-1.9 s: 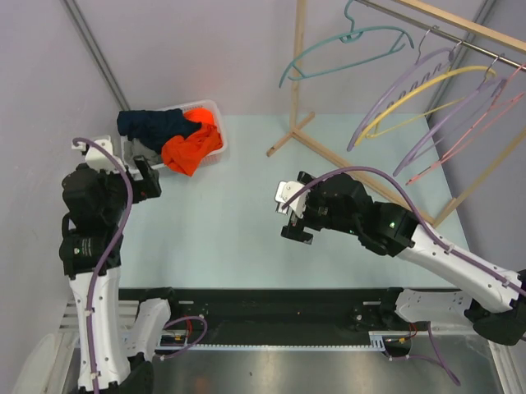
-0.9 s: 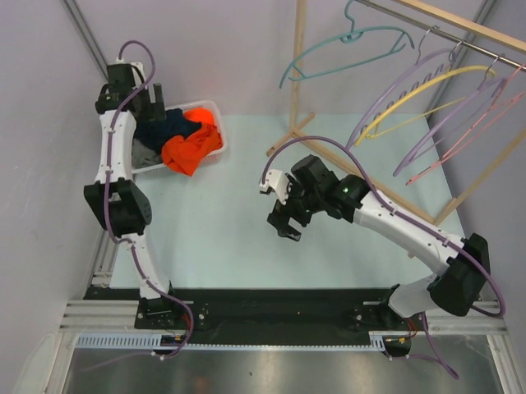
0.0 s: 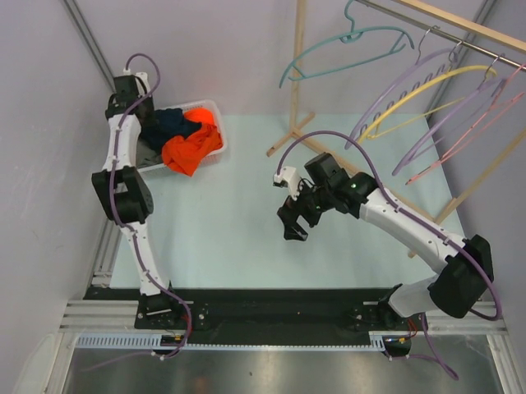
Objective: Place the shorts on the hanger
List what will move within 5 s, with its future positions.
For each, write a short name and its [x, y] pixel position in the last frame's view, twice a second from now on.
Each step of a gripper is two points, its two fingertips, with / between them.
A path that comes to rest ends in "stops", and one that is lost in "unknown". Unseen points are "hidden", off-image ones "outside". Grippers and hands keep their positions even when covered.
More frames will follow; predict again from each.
navy blue shorts: [159, 128] [183, 86] [244, 157] [243, 210] [243, 243] [245, 232] [245, 232] [245, 231] [245, 231] [245, 229] [246, 235]
robot's left gripper: [153, 121]/[153, 121] [171, 57]/[171, 57] [231, 155]/[231, 155] [203, 205]/[219, 204] [183, 200]/[202, 202] [179, 197]/[199, 202] [193, 207]/[211, 219] [187, 202]/[206, 208] [182, 199]/[200, 203] [192, 187]/[207, 202] [217, 193]/[225, 214]
robot's right gripper: [285, 237]/[296, 214] [279, 219]/[290, 192] [286, 226]/[296, 195] [280, 242]/[283, 209] [242, 256]/[237, 229] [259, 187]/[264, 178] [248, 214]/[256, 194] [238, 209]/[246, 184] [245, 194]/[245, 191] [239, 184]/[240, 184] [242, 201]/[242, 201]

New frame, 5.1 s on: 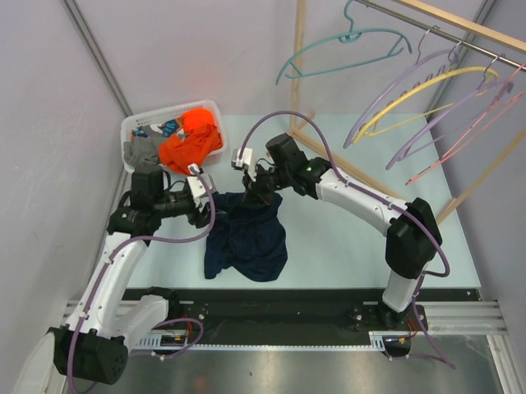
navy blue shorts: [246, 236] [246, 237] [246, 237] [246, 237] [245, 235] [244, 231] [242, 230] [234, 200] [236, 182] [249, 204] [258, 231]
robot's left gripper: [219, 194]/[226, 212] [224, 192]/[231, 211] [226, 200]/[233, 223] [231, 211]/[231, 211] [224, 194]/[224, 194] [212, 182]/[212, 182] [205, 181]/[205, 181] [182, 132]/[182, 132] [166, 78]/[166, 78] [193, 160]/[193, 160] [218, 212]/[218, 212]
robot's right gripper: [242, 202]/[242, 202] [244, 209]/[244, 209] [244, 210]/[244, 209] [243, 215]/[243, 214] [256, 226]/[262, 202] [231, 250]/[240, 229] [235, 248]/[236, 245] [280, 165]/[280, 165] [313, 100]/[313, 100] [317, 176]/[317, 176] [307, 216]/[307, 216]

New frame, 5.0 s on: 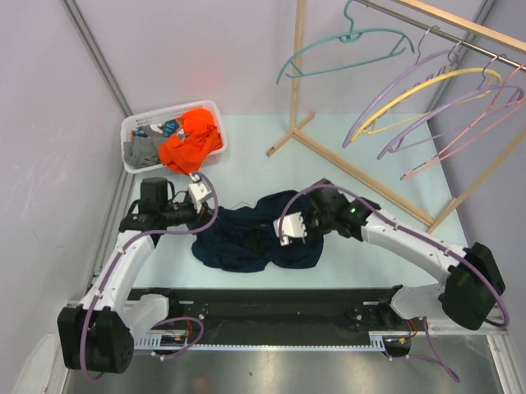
teal plastic hanger: [347, 49] [346, 49] [347, 49] [346, 49] [347, 49] [346, 47] [352, 43] [349, 37] [349, 36] [342, 31] [338, 42]
robot's left gripper: [218, 216]/[219, 217] [211, 227]/[216, 241] [201, 165]/[218, 190] [246, 58]/[268, 78] [282, 62]/[300, 80] [310, 73]/[317, 83] [319, 71]/[321, 73] [322, 63]/[324, 66] [320, 70]/[323, 72] [315, 55]/[317, 59] [306, 67]/[308, 71]
robot's right gripper: [306, 224]/[306, 224] [303, 247]/[295, 228] [295, 248]/[290, 215] [310, 212]/[327, 174] [323, 206]/[343, 171] [325, 206]/[346, 171] stops

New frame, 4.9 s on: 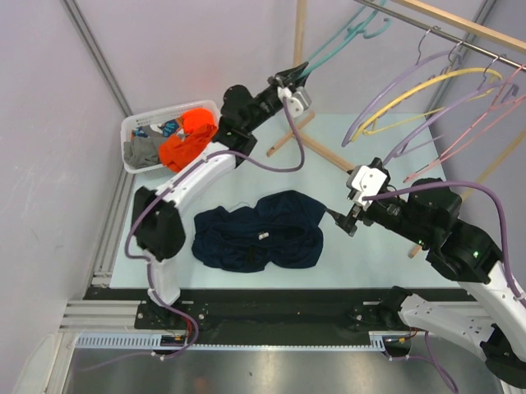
teal plastic hanger: [344, 36] [299, 88] [252, 163] [258, 196] [266, 220] [271, 220] [275, 221] [282, 220] [289, 222] stops
robot's left gripper: [310, 64]/[312, 68] [261, 108]/[263, 111] [211, 180]/[213, 183] [218, 219]/[219, 223] [219, 223]/[220, 226] [220, 223]/[221, 227] [222, 223]/[222, 226] [213, 193]/[223, 217] [205, 209]/[214, 229] [211, 220]/[214, 239] [216, 226]/[217, 242]
robot's right gripper: [326, 207]/[347, 172] [327, 205]/[349, 170] [304, 202]/[318, 166] [288, 219]/[292, 184] [282, 221]/[282, 210] [296, 221]/[299, 194] [294, 230]/[295, 205] [295, 216]/[295, 215] [307, 221]/[307, 220] [305, 219]/[305, 218] [298, 222]/[298, 220]

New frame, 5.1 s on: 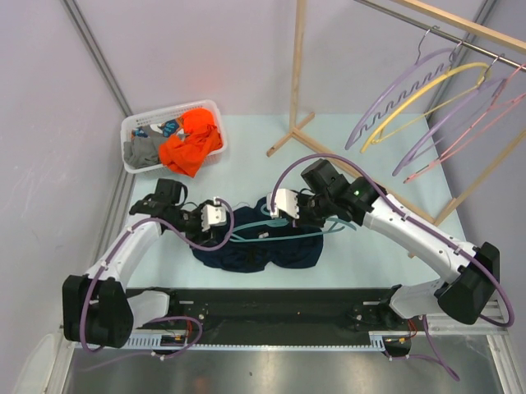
teal plastic hanger: [288, 227] [287, 227] [278, 225] [267, 225] [262, 225] [264, 224] [261, 235] [260, 240] [254, 232] [245, 220] [244, 221]
robot's left gripper: [215, 224]/[216, 243] [210, 226]/[212, 241] [213, 235]/[213, 235] [216, 227]/[216, 229] [217, 221]/[218, 234] [220, 225]/[220, 226] [219, 231]/[219, 232] [217, 235]/[217, 236] [209, 229]/[209, 230] [196, 222]/[196, 223] [193, 221]/[193, 222]
robot's right gripper: [298, 222]/[298, 220] [297, 223]/[297, 222] [292, 222]/[292, 220] [280, 220]/[280, 219] [275, 220]/[274, 219] [280, 220]/[286, 194] [305, 211]/[320, 195] [286, 235]/[298, 219] [301, 227]/[301, 227] [314, 219]/[314, 219] [307, 223]/[307, 223]

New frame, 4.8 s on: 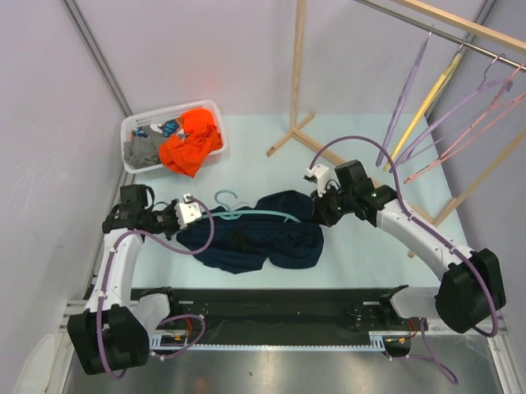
navy blue shorts: [253, 232] [252, 232] [253, 232] [260, 230] [263, 226] [265, 218] [269, 212] [270, 214] [264, 212] [281, 181] [298, 146]
teal plastic hanger: [243, 221] [244, 222] [246, 211] [256, 201] [262, 190] [262, 181] [262, 176] [264, 181] [265, 174] [295, 131] [322, 83]
robot's left gripper: [193, 221]/[193, 222] [194, 219]/[194, 220] [199, 208]/[200, 209] [214, 201]/[215, 202] [219, 195]/[219, 196] [222, 191]/[223, 191] [221, 195]/[222, 196] [223, 200]/[223, 200] [221, 190]/[228, 197] [203, 159]/[228, 180] [197, 154]/[224, 175]
robot's right gripper: [314, 220]/[314, 220] [297, 220]/[309, 205] [286, 218]/[296, 192] [271, 200]/[277, 177] [277, 189]/[285, 167] [250, 192]/[253, 176] [237, 190]/[236, 176] [233, 184]/[232, 180] [237, 174]/[237, 174] [269, 134]/[269, 134] [294, 73]/[294, 73]

